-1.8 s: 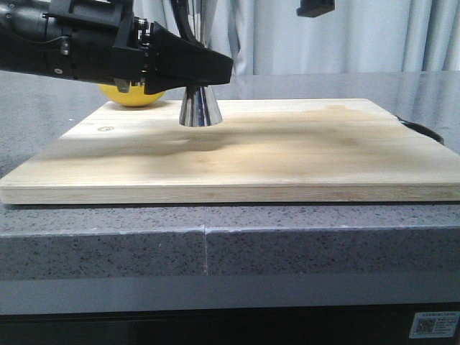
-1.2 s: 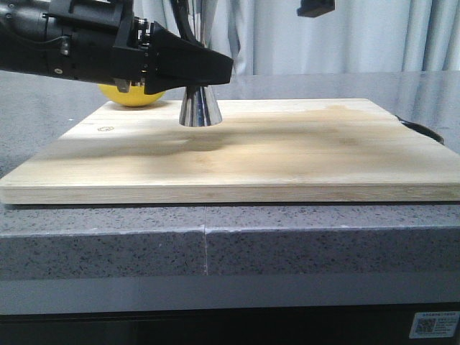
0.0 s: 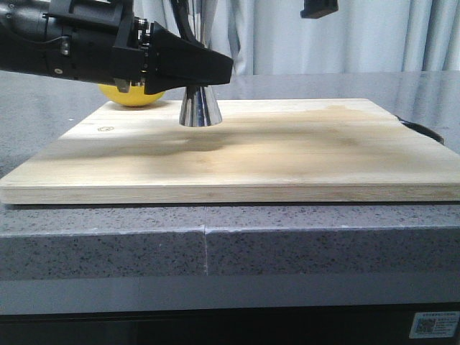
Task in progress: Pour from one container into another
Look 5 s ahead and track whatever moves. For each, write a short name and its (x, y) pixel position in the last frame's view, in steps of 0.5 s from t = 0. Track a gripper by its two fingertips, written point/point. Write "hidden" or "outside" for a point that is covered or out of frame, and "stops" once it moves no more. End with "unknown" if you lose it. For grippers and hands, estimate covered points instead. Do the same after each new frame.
small clear glass beaker: hidden hidden hidden hidden hidden hidden hidden hidden (357, 57) (359, 77) (357, 80)
robot's right gripper: outside outside outside outside outside outside outside (344, 5)/outside (339, 46)/(366, 40) (339, 80)/(365, 75) (336, 80)/(361, 76)

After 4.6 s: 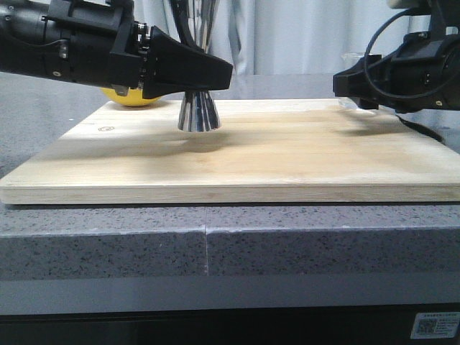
small clear glass beaker: (359, 82) (356, 79) (352, 85) (350, 88) (349, 88) (349, 88) (352, 89) stops
robot's right gripper: (338, 83)/(364, 78) (336, 79)/(361, 75) (330, 90)/(354, 86) (328, 90)/(352, 85) (325, 91)/(352, 85) (324, 96)/(357, 89) (335, 88)/(369, 80) (356, 68)/(394, 59) (385, 47)/(426, 38) outside outside

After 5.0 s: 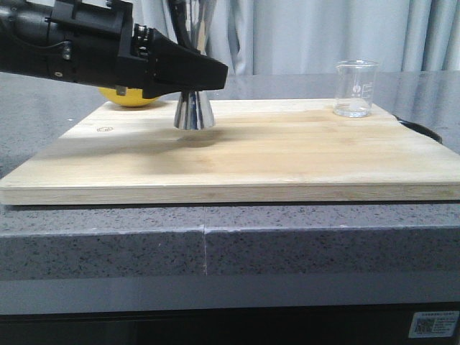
steel double-cone jigger: (193, 68) (154, 57) (155, 57) (156, 61) (157, 68) (158, 73) stops
robot's left gripper: (222, 75)/(225, 77) (186, 67)/(189, 69) (187, 66)/(189, 68) (188, 71)/(190, 72) (188, 80)/(191, 81) (188, 85)/(191, 86) (187, 89)/(189, 90) stops

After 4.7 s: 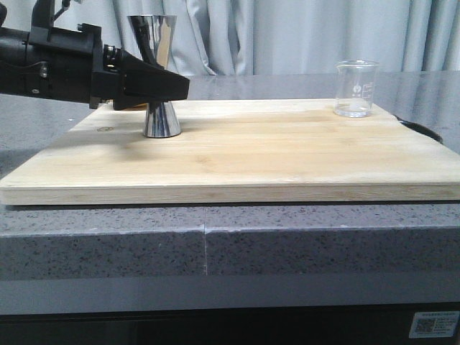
robot's left gripper: (188, 90)/(191, 91) (188, 90)/(191, 91) (187, 90)/(192, 93) (186, 88)/(195, 92) (188, 86)/(196, 90) (187, 93)/(194, 99) (167, 77)/(174, 82) (148, 68)/(152, 74) (97, 34)/(99, 38) outside outside

